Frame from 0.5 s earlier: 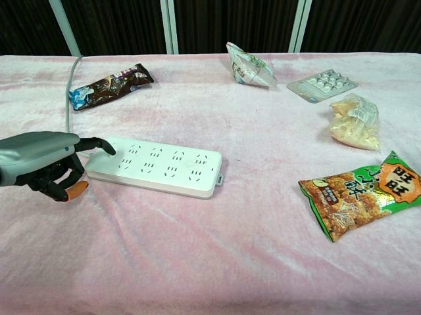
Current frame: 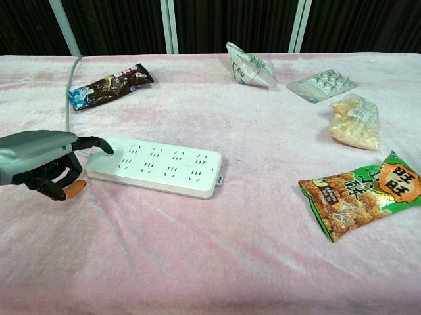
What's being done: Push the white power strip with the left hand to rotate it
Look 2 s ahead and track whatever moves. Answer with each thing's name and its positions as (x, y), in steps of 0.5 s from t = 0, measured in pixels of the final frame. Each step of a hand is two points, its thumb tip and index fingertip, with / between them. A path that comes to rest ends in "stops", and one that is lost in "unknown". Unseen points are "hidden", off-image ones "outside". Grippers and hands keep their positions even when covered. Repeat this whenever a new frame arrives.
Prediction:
left robot hand: (85, 182)/(112, 153) (86, 181)/(112, 152) (86, 184)/(113, 153) (87, 174)/(114, 137) (89, 157)/(115, 112)

